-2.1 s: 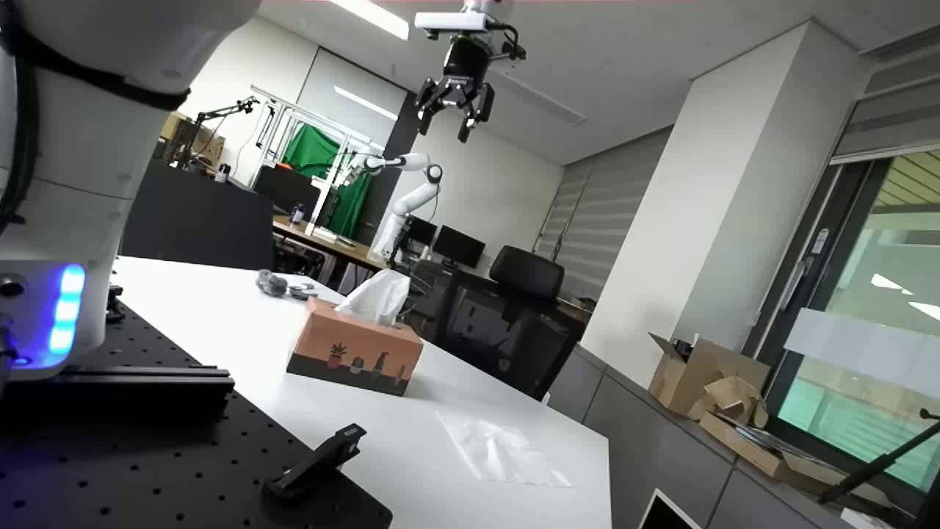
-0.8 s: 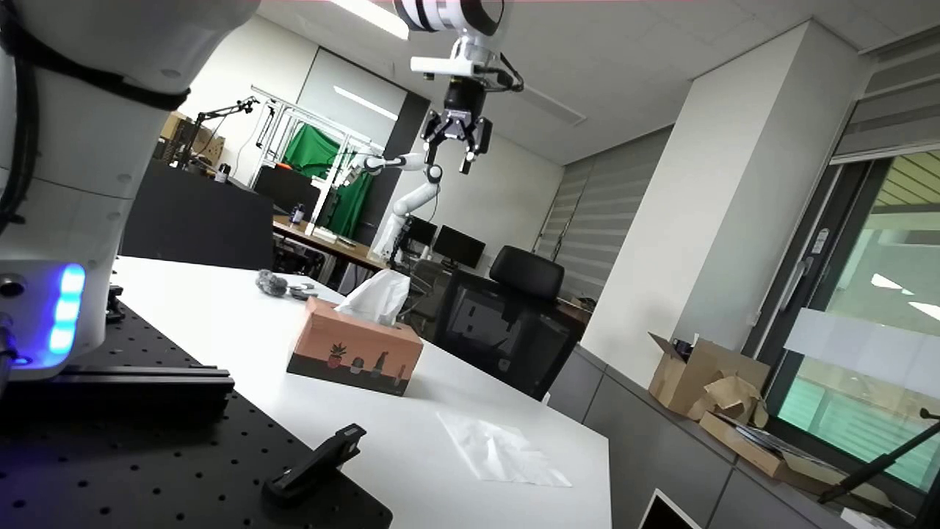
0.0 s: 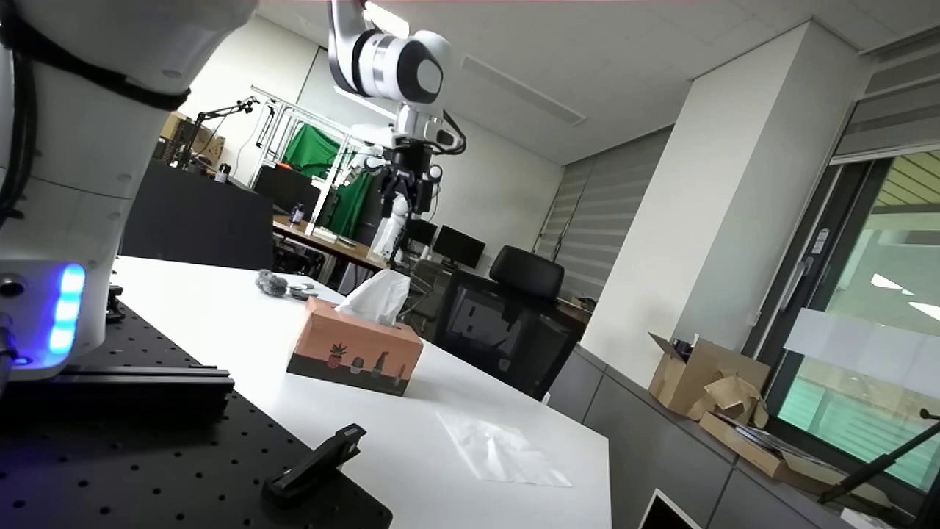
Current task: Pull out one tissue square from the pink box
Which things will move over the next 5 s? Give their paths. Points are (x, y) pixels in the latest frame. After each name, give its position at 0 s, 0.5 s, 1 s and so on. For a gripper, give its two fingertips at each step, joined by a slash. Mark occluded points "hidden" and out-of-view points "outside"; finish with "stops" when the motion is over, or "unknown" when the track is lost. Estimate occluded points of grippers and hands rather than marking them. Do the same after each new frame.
gripper: (412, 228)/(389, 216) (388, 257)/(363, 246) (385, 263)/(359, 253) (385, 263)/(359, 253) (394, 262)/(367, 252) (401, 260)/(374, 250) (399, 268)/(373, 257) (392, 285)/(370, 273) (379, 296)/(371, 291) (372, 296)/(372, 296) (381, 293)/(380, 293)

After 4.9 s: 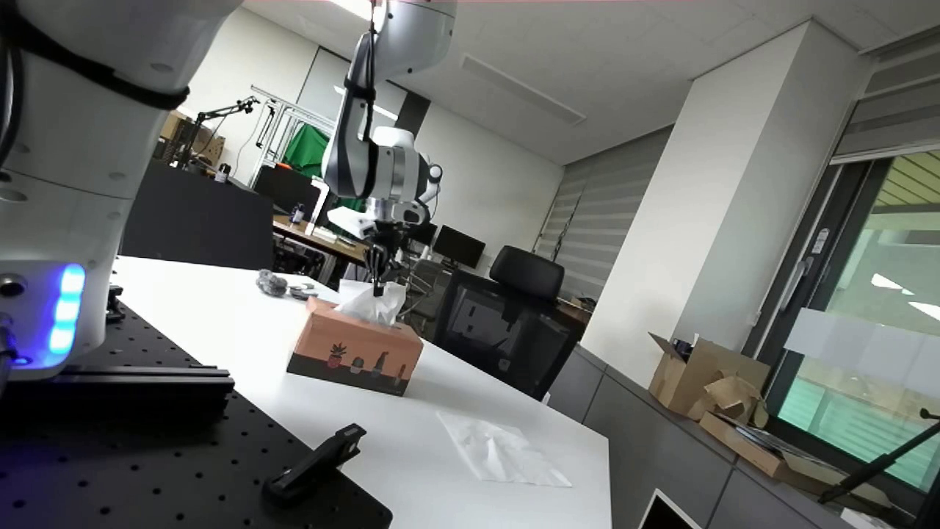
white tissue: (372, 303) (377, 300) (397, 296) (418, 292) (439, 292) (458, 318) (477, 345) (491, 366) (498, 374) (497, 386) (494, 405)
gripper: (379, 293)/(379, 293) (388, 289)/(388, 289) (404, 277)/(404, 276) (437, 268)/(437, 268) (473, 265)/(473, 265) (509, 269)/(509, 269) (522, 303)/(522, 303) (514, 337)/(514, 337) (529, 343)/(529, 343) (527, 353)/(527, 353) (523, 372)/(522, 372)

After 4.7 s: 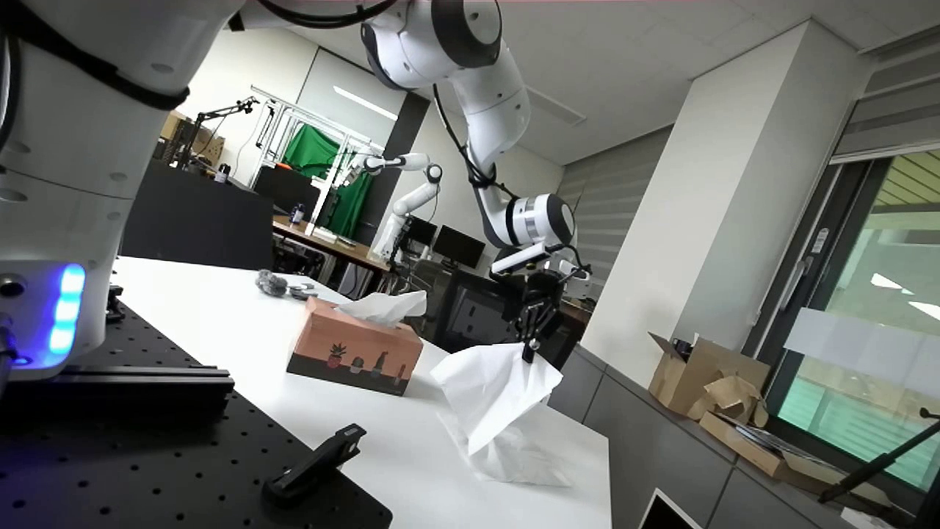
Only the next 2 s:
white tissue: (496, 391) (492, 412) (488, 423) (484, 434) (480, 444)
gripper: (526, 358)/(526, 358) (521, 380)/(521, 380) (527, 399)/(513, 400) (536, 393)/(511, 393) (531, 368)/(509, 365)

